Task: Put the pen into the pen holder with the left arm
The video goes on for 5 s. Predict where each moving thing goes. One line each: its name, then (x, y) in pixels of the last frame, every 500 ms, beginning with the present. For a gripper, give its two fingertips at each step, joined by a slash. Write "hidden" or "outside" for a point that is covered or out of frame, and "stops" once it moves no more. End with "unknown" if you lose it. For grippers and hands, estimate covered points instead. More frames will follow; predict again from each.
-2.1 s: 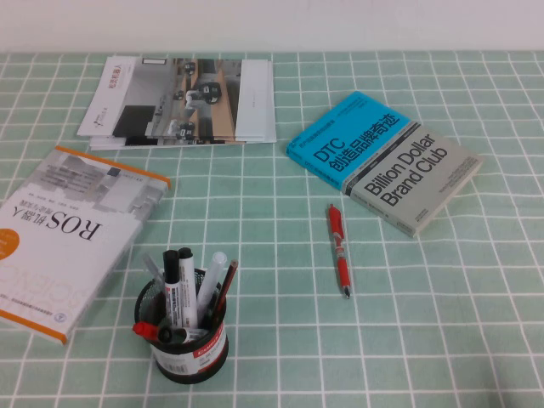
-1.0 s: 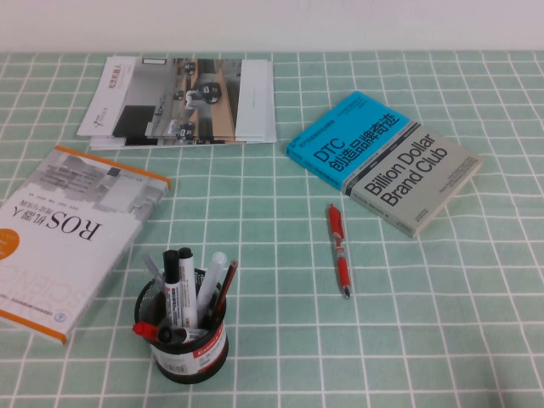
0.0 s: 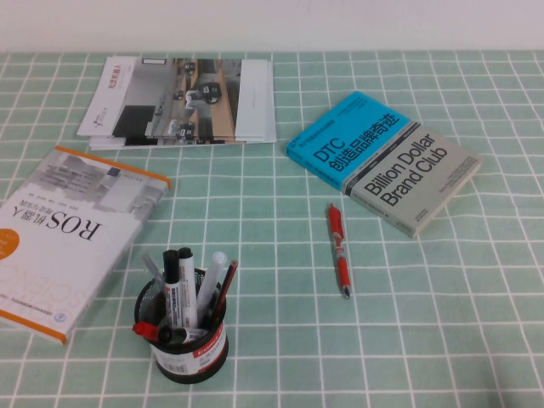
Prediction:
red pen: (340, 251) (340, 251) (340, 251) (340, 251) (340, 251) (340, 251) (334, 248) (332, 229) (328, 173) (252, 227) (215, 263)
robot's left gripper: outside (62, 200)/(62, 200) (234, 161)/(234, 161) (337, 210)/(337, 210) (327, 231)/(353, 237) (319, 239)/(345, 246) (326, 249)/(335, 251) (339, 224)/(344, 226) (328, 162)/(334, 165) (247, 223)/(253, 227) (205, 275)/(211, 280)

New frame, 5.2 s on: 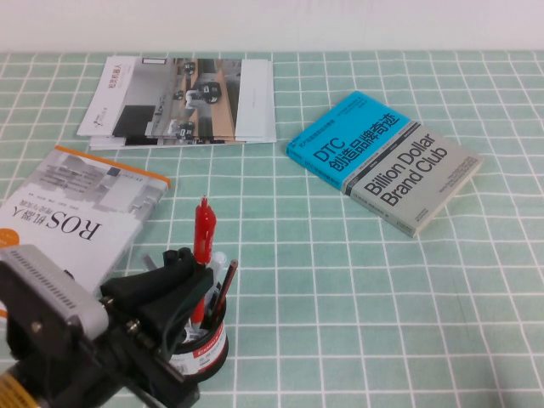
red pen: (200, 277) (213, 278) (207, 288) stops
robot's left gripper: (198, 269)/(204, 273) (212, 267)/(218, 271) (204, 280)/(210, 284) (192, 275)/(219, 291) (183, 265)/(193, 271) (151, 309)/(151, 309) (150, 319)/(150, 319) outside outside outside outside

